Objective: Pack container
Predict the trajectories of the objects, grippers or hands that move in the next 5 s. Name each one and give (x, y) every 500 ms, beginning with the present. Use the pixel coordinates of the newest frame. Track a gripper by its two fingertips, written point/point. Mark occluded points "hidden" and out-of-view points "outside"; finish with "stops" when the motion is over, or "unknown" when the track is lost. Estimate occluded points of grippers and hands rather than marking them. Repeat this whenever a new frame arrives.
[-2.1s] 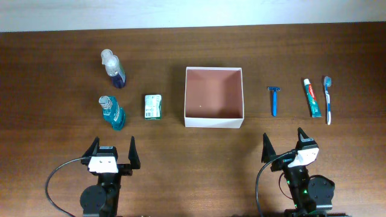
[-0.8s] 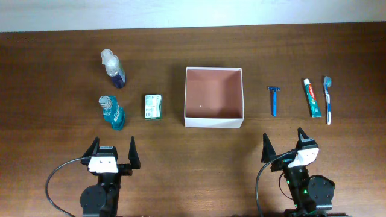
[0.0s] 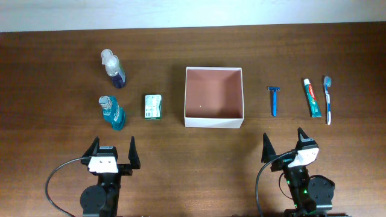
robot's left gripper: (99, 139)/(132, 138) (87, 136)/(122, 132) (65, 119)/(105, 113) (83, 87)/(120, 88) (90, 95)/(122, 94) (96, 106)/(127, 105) (95, 107)/(124, 106) (101, 107)/(121, 106) (102, 106)/(120, 106) (107, 110)/(118, 110) (107, 110)/(118, 110)

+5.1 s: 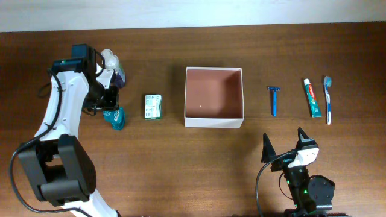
teal mouthwash bottle: (113, 113) (120, 98) (144, 81) (178, 78) (196, 76) (191, 78) (190, 80) stops
robot's left gripper: (107, 110)/(118, 110) (113, 100)/(124, 100) (148, 52)/(160, 54) (193, 62)/(204, 64) (191, 70)/(201, 72) (185, 72)/(196, 73) (185, 77)/(196, 78) (184, 80)/(194, 81) (185, 75)/(196, 76) (176, 73)/(198, 74) (171, 52)/(201, 54)

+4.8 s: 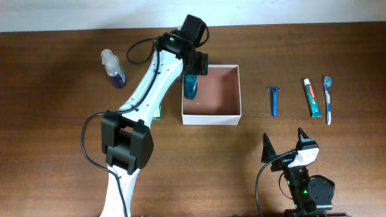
clear pump bottle with purple soap: (114, 69) hidden (114, 69) (114, 69) (114, 69) (114, 70) (113, 70) (113, 69) (115, 62) (128, 31) (199, 39)
robot's left gripper: (172, 65)/(200, 67) (142, 26)/(178, 26) (77, 37)/(112, 33) (89, 51)/(119, 51) (96, 61)/(124, 61) (98, 62)/(123, 62) (106, 62)/(117, 63) (106, 63)/(117, 63) (106, 54)/(118, 54) (116, 16)/(129, 16) (192, 19)/(206, 24)

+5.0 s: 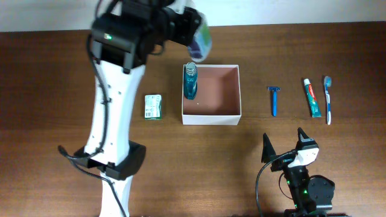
clear pump bottle with purple soap: (197, 38) (221, 55) (218, 68) (212, 74) (210, 80) (208, 84) (205, 87) stops
robot's left gripper: (188, 18)/(202, 22) (214, 36)/(227, 40) (213, 51)/(225, 54) (207, 57)/(219, 60) (206, 66)/(218, 69) (203, 67)/(214, 70) (199, 66)/(218, 71) (201, 62)/(220, 66) (213, 46)/(213, 46) (215, 69)/(215, 69) (214, 94)/(214, 94)

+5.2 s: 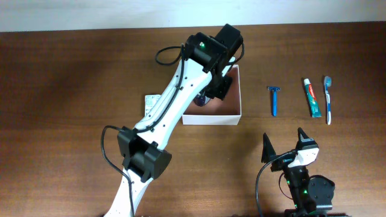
robot's left gripper: (213, 94)/(213, 94) (204, 102)/(204, 102) (203, 100)/(203, 100) (208, 92)/(208, 92) (212, 87)/(212, 87) (218, 78)/(218, 78) (209, 51)/(218, 54) (147, 42)/(164, 44) (139, 86)/(154, 87) (146, 109)/(162, 110) (146, 108)/(162, 108)

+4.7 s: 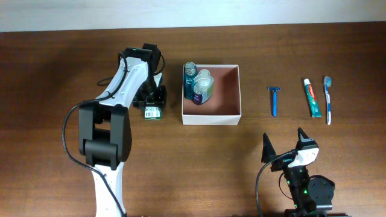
green and white soap box: (153, 107) (153, 107) (150, 106) (150, 106) (148, 106) (147, 107) (178, 96) (209, 86) (224, 86) (222, 92) (217, 92)
robot's left gripper: (146, 110)/(162, 110) (144, 107)/(160, 108) (140, 106)/(156, 105) (140, 107)/(156, 107) (143, 110)/(155, 109) (141, 109)/(154, 108) (138, 50)/(153, 49) (209, 60)/(224, 66) (220, 82)/(232, 89) (217, 88)/(229, 95) (212, 86)/(225, 93)

